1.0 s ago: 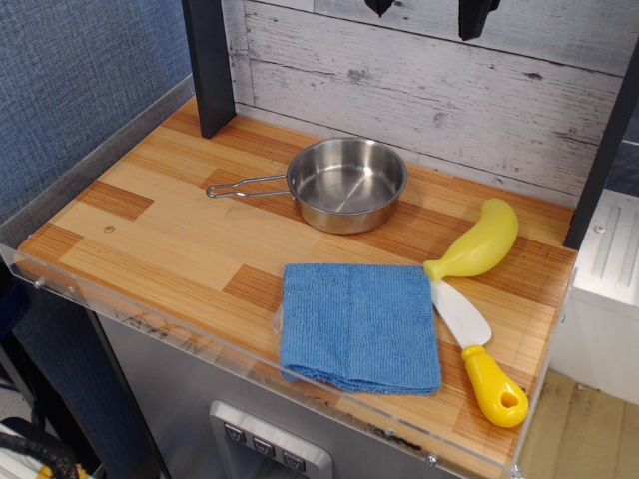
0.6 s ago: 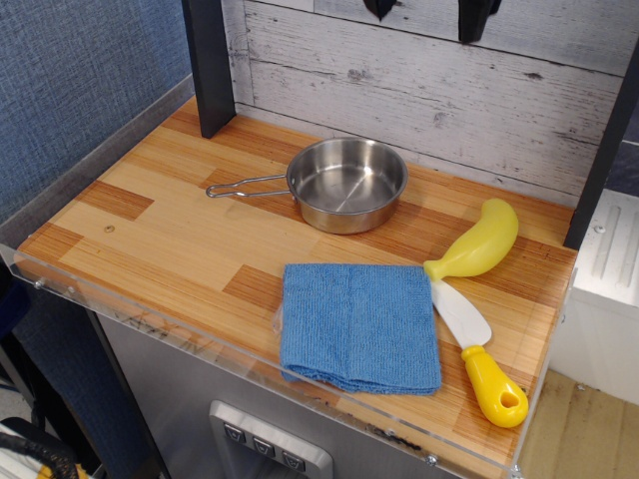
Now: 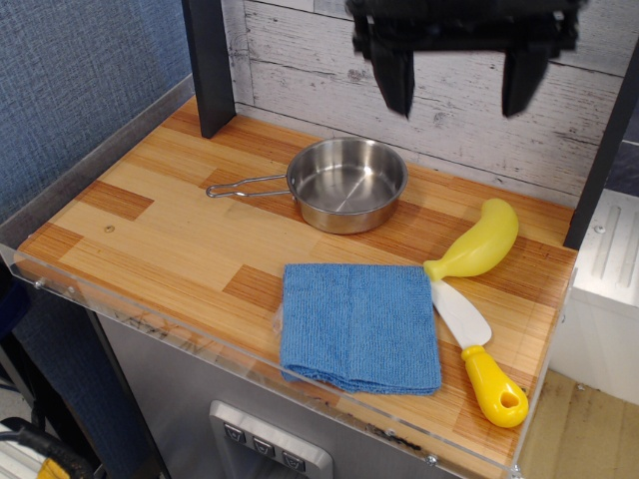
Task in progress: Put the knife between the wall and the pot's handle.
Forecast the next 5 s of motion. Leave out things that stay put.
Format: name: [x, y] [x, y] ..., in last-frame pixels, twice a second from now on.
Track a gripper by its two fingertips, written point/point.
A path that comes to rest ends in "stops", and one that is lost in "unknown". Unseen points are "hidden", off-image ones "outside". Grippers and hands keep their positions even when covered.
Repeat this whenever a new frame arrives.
toy knife with yellow handle: [479, 356] [479, 356] [479, 356] [479, 356] [479, 356] [476, 356] [476, 343] [488, 282] [482, 219] [375, 122] [245, 61]
yellow toy banana: [479, 244] [479, 244] [479, 244] [479, 244] [479, 244] [479, 242] [486, 233] hidden [512, 246] [526, 237] [527, 237]
black robot gripper: [404, 117]/[509, 116] [415, 249]/[518, 230] [421, 334]/[517, 317] [430, 365]/[521, 350] [438, 396]/[525, 382] [460, 395]/[514, 387] [463, 379]/[510, 375] [466, 316]/[522, 316] [450, 258]/[514, 253] [339, 159]/[405, 153] [214, 92]/[275, 88]

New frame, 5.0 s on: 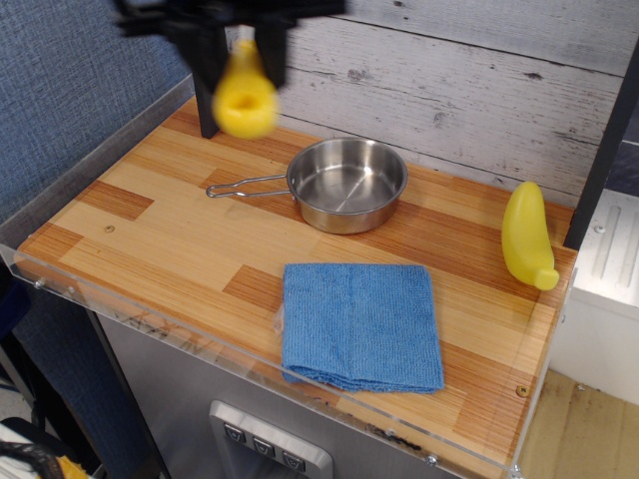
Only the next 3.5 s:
toy knife with yellow handle: [245, 61] [194, 89] [143, 118] [147, 163] [151, 208] [153, 201] stops
black robot gripper: [214, 92]/[275, 88] [161, 116]/[214, 113] [109, 140]/[154, 138] [115, 185]/[155, 185] [122, 230]/[157, 233] [118, 220]/[161, 224] [114, 224]/[178, 229] [128, 177]/[189, 185]

